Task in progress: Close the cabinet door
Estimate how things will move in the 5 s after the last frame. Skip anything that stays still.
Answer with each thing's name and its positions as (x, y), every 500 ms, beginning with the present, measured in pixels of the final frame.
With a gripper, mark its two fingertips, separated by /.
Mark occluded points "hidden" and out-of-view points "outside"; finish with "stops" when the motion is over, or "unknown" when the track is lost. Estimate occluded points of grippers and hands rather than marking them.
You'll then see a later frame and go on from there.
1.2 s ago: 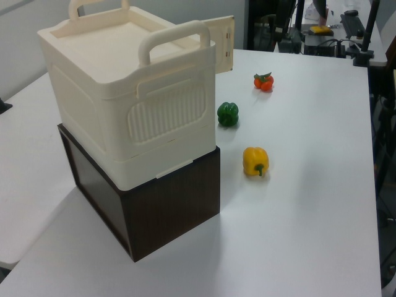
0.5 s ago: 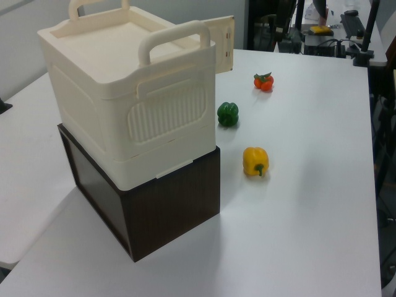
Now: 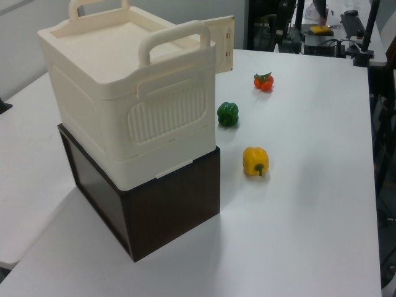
cream plastic cabinet door: (191, 50) (191, 50) (191, 50) (191, 50) (191, 50) (191, 50) (191, 51) (193, 53) (196, 57) (195, 62) (190, 67)
black robot gripper: (278, 44)/(280, 40) (278, 44)/(280, 40) (275, 41)/(278, 37) (260, 34)/(264, 31) (242, 30)/(247, 27) (228, 29)/(232, 26) (220, 32)/(224, 29) (219, 39)/(224, 36) (219, 48)/(223, 45) (217, 55)/(221, 51) (215, 62)/(219, 57)

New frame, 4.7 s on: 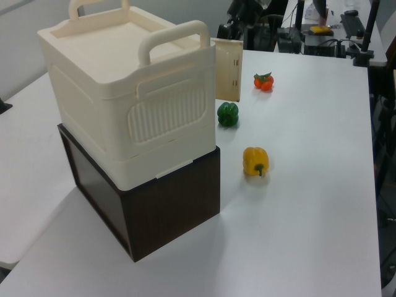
cream plastic cabinet door: (194, 64) (187, 69) (181, 72) (177, 74) stops
black robot gripper: (216, 58)/(220, 53) (214, 65)/(219, 60) (212, 73)/(216, 68) (208, 80)/(212, 75) (205, 83)/(209, 78) (205, 87)/(210, 82) (218, 98)/(222, 91) (251, 75)/(255, 68) (275, 51)/(278, 46) (280, 42)/(282, 37) (281, 40)/(283, 35)

